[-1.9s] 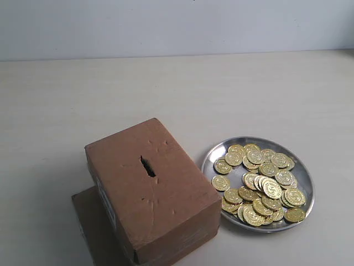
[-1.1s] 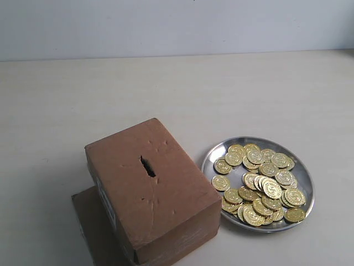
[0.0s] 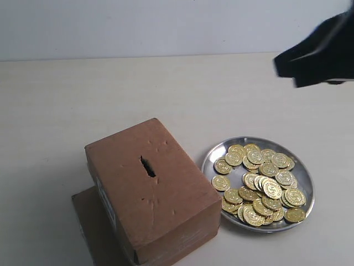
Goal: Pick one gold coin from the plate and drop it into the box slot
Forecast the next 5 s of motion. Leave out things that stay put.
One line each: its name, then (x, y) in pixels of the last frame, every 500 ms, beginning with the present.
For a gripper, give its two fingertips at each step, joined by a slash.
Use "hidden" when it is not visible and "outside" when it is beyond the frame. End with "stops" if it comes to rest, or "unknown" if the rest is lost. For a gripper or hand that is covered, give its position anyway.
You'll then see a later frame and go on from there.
robot's left gripper: outside (18, 201)/(18, 202) (17, 204)/(18, 205) (17, 204)/(17, 205) (16, 203)/(16, 204) (18, 207)/(18, 207) stops
robot's right gripper: (280, 68)/(280, 67) (240, 129)/(240, 129) (238, 153)/(264, 134) (243, 168)/(267, 149) (240, 168)/(263, 151) (243, 164)/(264, 154) (244, 164)/(264, 153) (243, 163)/(263, 153) (247, 162)/(265, 153) (246, 166)/(264, 159) (247, 166)/(263, 159)

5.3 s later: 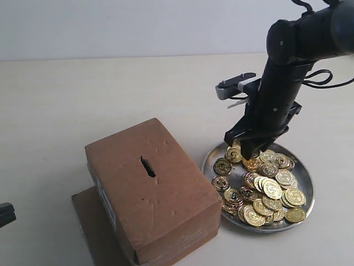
gold coin: (253, 152) (220, 132) (177, 175) (134, 218) (107, 246) (107, 249) (107, 249) (119, 209) (133, 158) hidden hidden
robot's left gripper: (19, 209)/(19, 210) (27, 241)/(27, 242) (31, 239)/(31, 240) (38, 185)/(42, 220) (89, 233)/outside (122, 228)/(107, 252) (121, 234)/(114, 245) (118, 241)/(117, 243) (129, 165)/(130, 167) (131, 158)/(130, 159) (156, 146)/(155, 147)
robot's right gripper: (246, 159)/(261, 151) (218, 143)/(228, 134) (180, 147)/(187, 132) (139, 209)/(143, 183) outside/(117, 232) outside/(117, 232) outside/(117, 232) (117, 265)/(118, 234) (215, 133)/(225, 89) (286, 133)/(293, 76) (312, 183)/(315, 122)

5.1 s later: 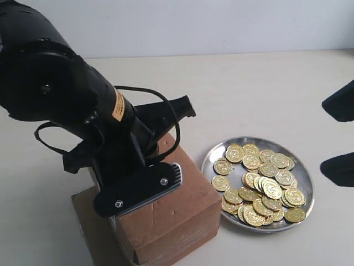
robot's left gripper: (158, 154)/(156, 154) (145, 153)/(144, 153) (141, 158)/(140, 159) (143, 159)/(142, 160) (150, 155)/(135, 164) (155, 95)/(141, 111) (10, 35)/(10, 35) outside outside outside outside
robot's right gripper: (321, 180)/(324, 117) (353, 175)/(353, 105) (353, 174)/(353, 105) (353, 174)/(353, 105) (353, 175)/(353, 105) (342, 92)/outside outside outside outside outside outside

